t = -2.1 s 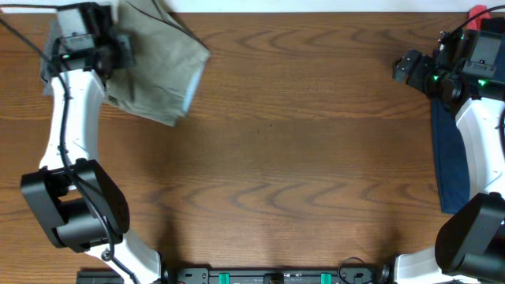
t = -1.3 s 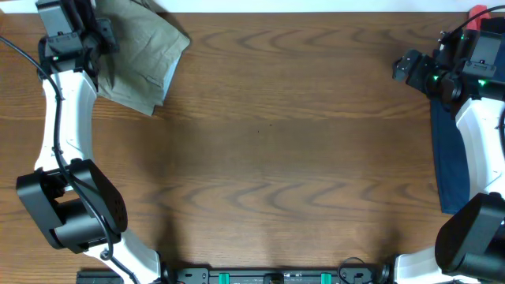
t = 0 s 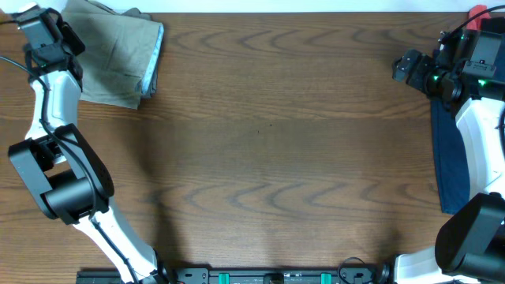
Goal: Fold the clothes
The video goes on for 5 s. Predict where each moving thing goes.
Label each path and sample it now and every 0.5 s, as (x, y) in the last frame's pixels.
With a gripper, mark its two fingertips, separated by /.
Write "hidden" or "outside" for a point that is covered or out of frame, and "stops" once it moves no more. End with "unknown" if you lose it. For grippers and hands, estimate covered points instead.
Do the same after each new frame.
robot's left gripper: (38, 45)/(63, 31) (82, 48)/(103, 39) (103, 71)/(129, 60) (105, 69)/(139, 54) (147, 112)/(186, 107) (150, 147)/(192, 147) (143, 159)/(186, 159) (142, 148)/(186, 155) (143, 143)/(187, 151) (140, 151)/(183, 156) (143, 157)/(185, 161)

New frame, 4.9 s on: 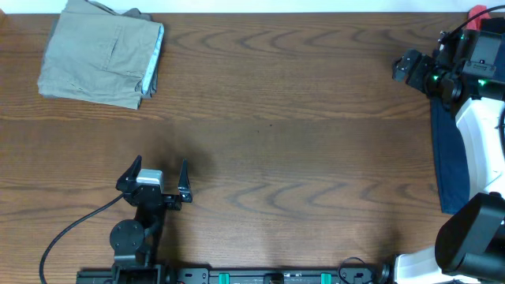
robot's right gripper: (395, 63)/(428, 79) (395, 63)/(428, 79) (395, 63)/(428, 79) (394, 75)/(427, 92) (355, 95)/(397, 91) (348, 147)/(390, 136) (343, 166)/(384, 153) (352, 164)/(396, 153) stops

